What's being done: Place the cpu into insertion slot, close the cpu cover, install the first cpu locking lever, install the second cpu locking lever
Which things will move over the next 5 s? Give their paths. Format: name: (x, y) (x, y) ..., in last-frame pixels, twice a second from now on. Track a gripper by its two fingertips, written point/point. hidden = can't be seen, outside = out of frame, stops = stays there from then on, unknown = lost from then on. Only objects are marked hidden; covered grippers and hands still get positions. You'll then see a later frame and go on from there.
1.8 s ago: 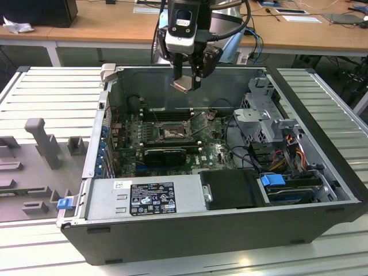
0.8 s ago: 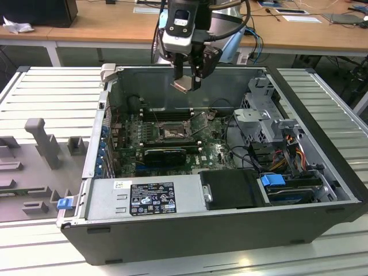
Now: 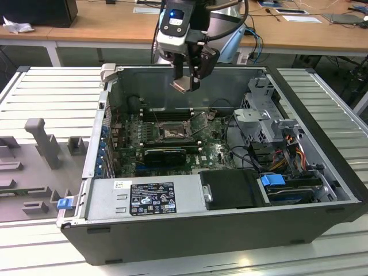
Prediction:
square silver CPU chip: (183, 85) (183, 85) (183, 85) (184, 85) (184, 86) (184, 86) (185, 86) (185, 86) (186, 87) (186, 90) (185, 93)
gripper: (194, 90)/(180, 81) (192, 91)/(179, 81) (192, 91)/(180, 81) (192, 92)/(181, 81) (192, 92)/(182, 81) (192, 93)/(182, 81) (191, 93)/(183, 82) (191, 94)/(184, 82) (190, 95)/(185, 83) (189, 98)/(185, 86) (189, 101)/(184, 89)

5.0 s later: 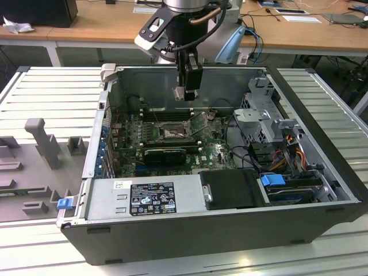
square silver CPU chip: (185, 93) (185, 95) (185, 97) (185, 99) (184, 100) (184, 102) (184, 104) (184, 106) (183, 109) (182, 111) (181, 114)
gripper: (189, 101)/(184, 89) (189, 103)/(184, 91) (188, 104)/(184, 92) (188, 106)/(184, 94) (188, 108)/(184, 96) (188, 109)/(184, 97) (188, 112)/(183, 99) (187, 113)/(183, 101) (187, 117)/(183, 105) (186, 121)/(182, 109) (184, 123)/(181, 111)

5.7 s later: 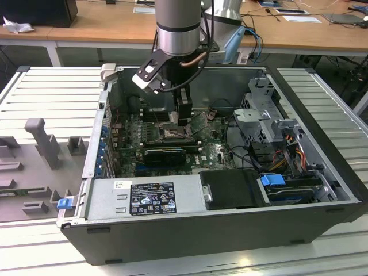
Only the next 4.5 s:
square silver CPU chip: (179, 117) (179, 119) (178, 121) (178, 122) (178, 124) (178, 126) (177, 126) (177, 127) (177, 126) (178, 124)
gripper: (182, 126)/(179, 113) (182, 127)/(179, 115) (181, 129)/(178, 117) (181, 130)/(178, 118) (180, 132)/(177, 120) (180, 134)/(177, 121) (179, 135)/(177, 123) (179, 135)/(176, 122) (180, 132)/(177, 120) (180, 131)/(177, 119)

